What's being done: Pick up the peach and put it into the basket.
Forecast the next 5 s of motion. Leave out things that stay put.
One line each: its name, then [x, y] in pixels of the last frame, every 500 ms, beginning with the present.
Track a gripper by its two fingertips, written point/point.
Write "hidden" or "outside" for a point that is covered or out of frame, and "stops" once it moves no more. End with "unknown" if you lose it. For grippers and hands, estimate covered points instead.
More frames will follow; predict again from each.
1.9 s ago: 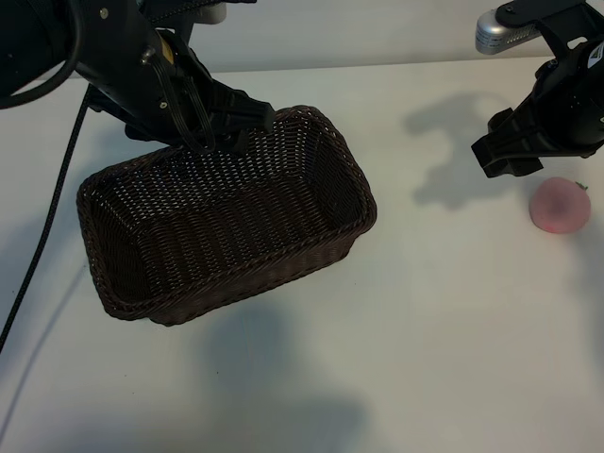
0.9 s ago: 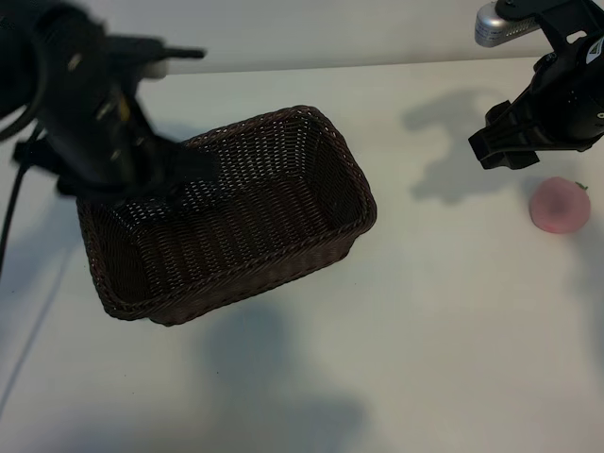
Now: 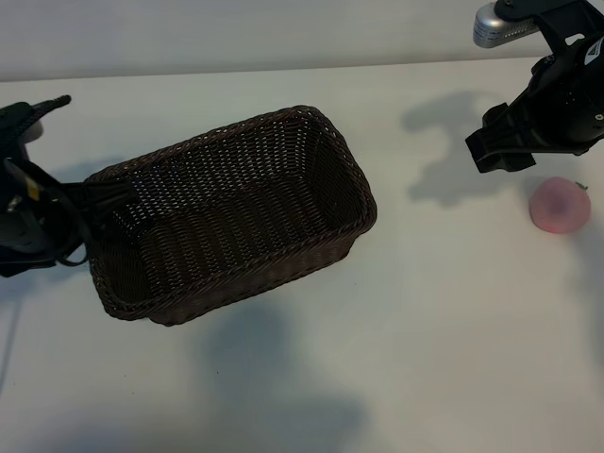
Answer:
dark brown wicker basket: [227, 215] [227, 215] [227, 215] [228, 215] [232, 217] [237, 218] [241, 219] [246, 216] [250, 208] [278, 193] [313, 175]
left gripper: [59, 266]/[118, 241] [84, 285]/[150, 254] [92, 289]/[161, 259] [100, 293]/[162, 266] [106, 285]/[150, 265] [113, 276]/[137, 264] [118, 272]/[136, 264] [120, 255]/[134, 247] [118, 224]/[131, 216] [148, 208]/[161, 200] [188, 196]/[201, 188]

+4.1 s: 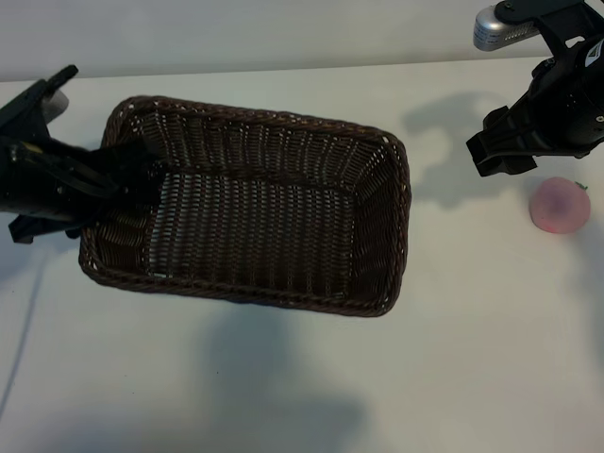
dark brown wicker basket: [251, 206] [286, 188] [321, 171] [330, 165] stops
left gripper: [118, 217]/[130, 209] [158, 205]/[170, 197] [198, 193]/[210, 185] [209, 190]/[221, 182] [196, 192]/[236, 168] [183, 175]/[236, 148] [99, 145]/[159, 138] outside outside outside outside

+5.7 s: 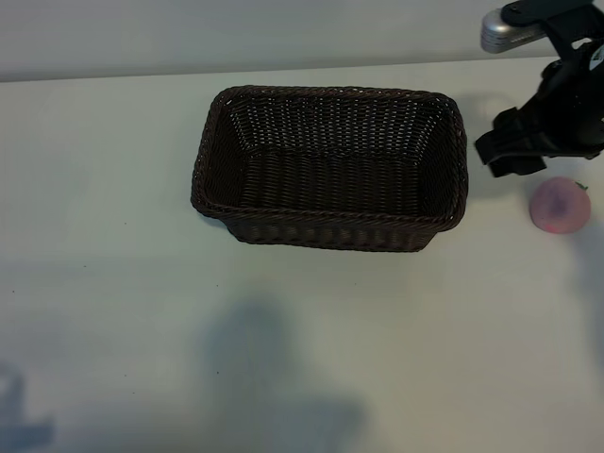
pink peach: [560, 205] [560, 205] [560, 205] [559, 207] [571, 184] [535, 150] [439, 131] [401, 149] [380, 178] [370, 193] [370, 193]
right gripper: [518, 175]/[526, 172] [551, 184]/[578, 176] [535, 207]/[588, 195] [548, 206]/[580, 191] [571, 186]/[582, 165] [535, 150]/[546, 129] [442, 129]/[452, 109] [395, 145]/[419, 128] [363, 174]/[406, 159] [366, 142]/[422, 124] outside

